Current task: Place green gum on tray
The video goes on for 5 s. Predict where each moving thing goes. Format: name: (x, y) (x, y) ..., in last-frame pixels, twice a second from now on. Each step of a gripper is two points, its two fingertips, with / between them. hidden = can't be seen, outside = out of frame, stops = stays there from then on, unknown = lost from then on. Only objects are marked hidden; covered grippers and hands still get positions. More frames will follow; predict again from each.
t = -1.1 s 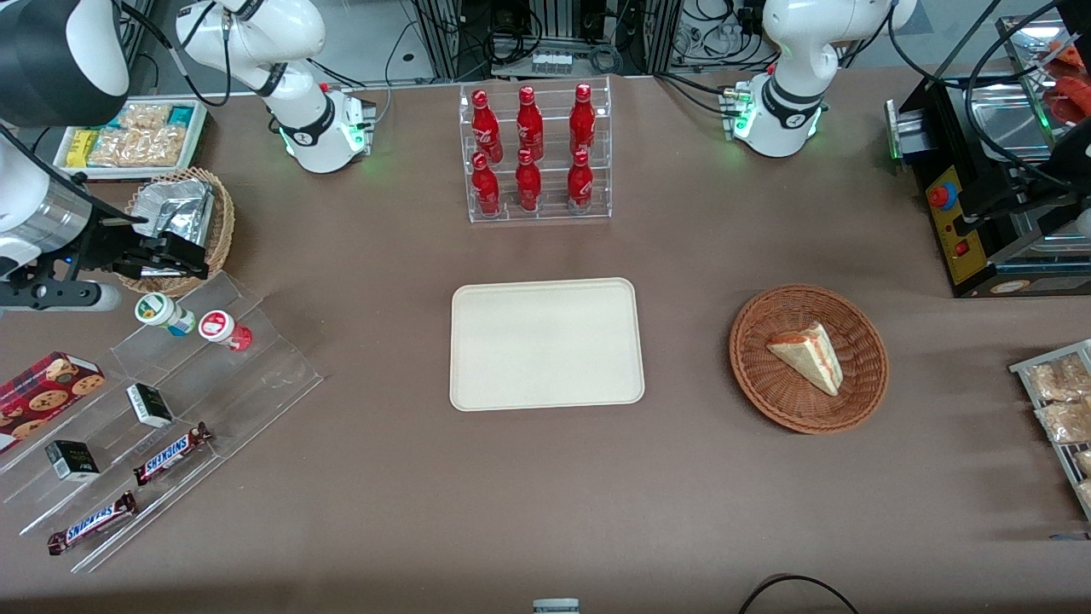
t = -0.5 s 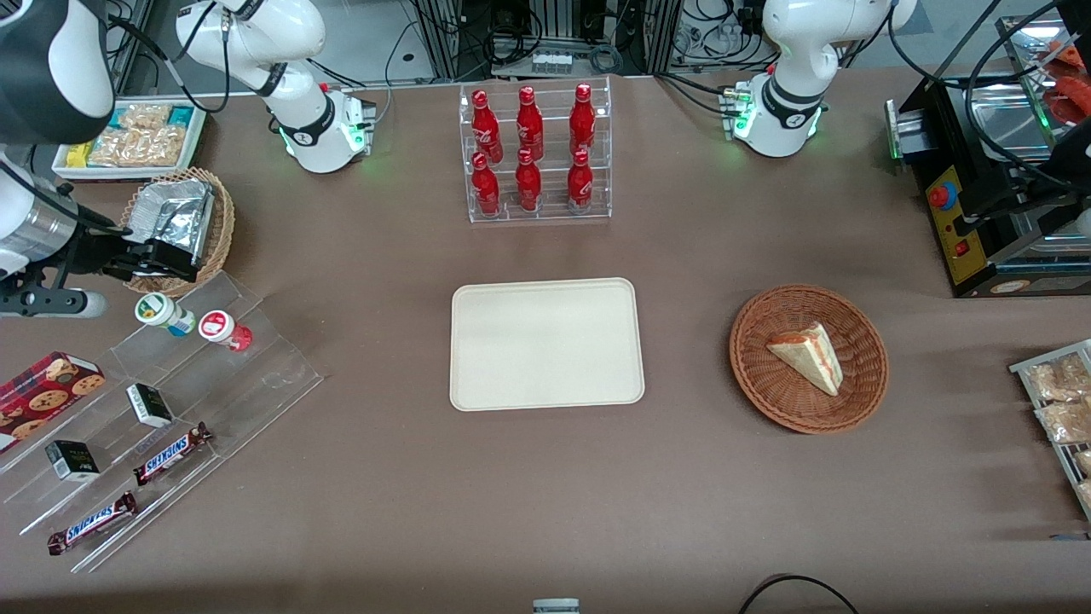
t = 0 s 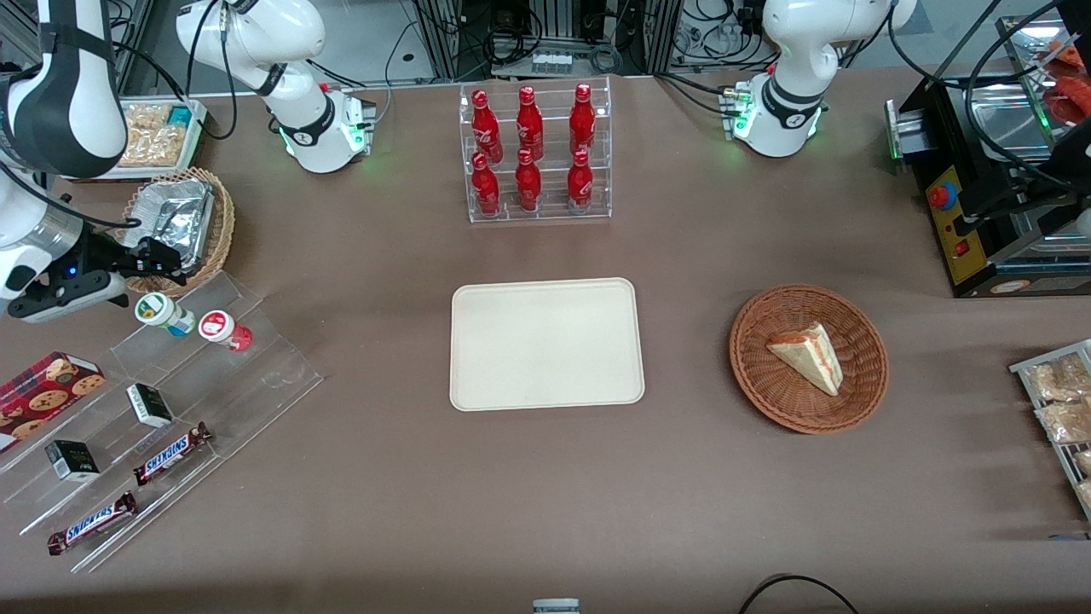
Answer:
white gum bottle with green label: (165, 314) (165, 314) (165, 314) (164, 314) (140, 310) (190, 320) (347, 321) (434, 316) (485, 314) (535, 312) (542, 312)
gripper: (130, 303)/(183, 283) (121, 314)/(170, 286) (132, 322)/(180, 294) (144, 321)/(176, 302) (118, 319)/(150, 300) (165, 325)/(200, 305) (328, 316)/(362, 306) (458, 311)/(489, 308) (514, 308)/(543, 307) (530, 308)/(558, 308) (517, 321)/(562, 322)

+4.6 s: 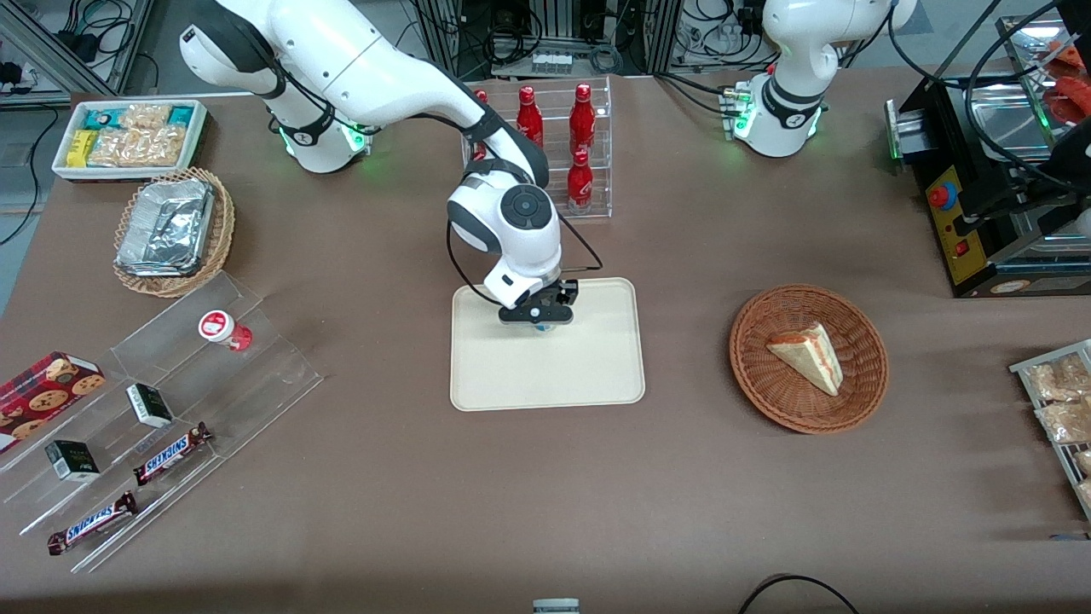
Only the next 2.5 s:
gripper: (531, 309)/(558, 308) (509, 325)/(556, 326) (364, 326)/(421, 325) (197, 290)/(259, 290) (118, 268)/(178, 272) (111, 268)/(172, 269)

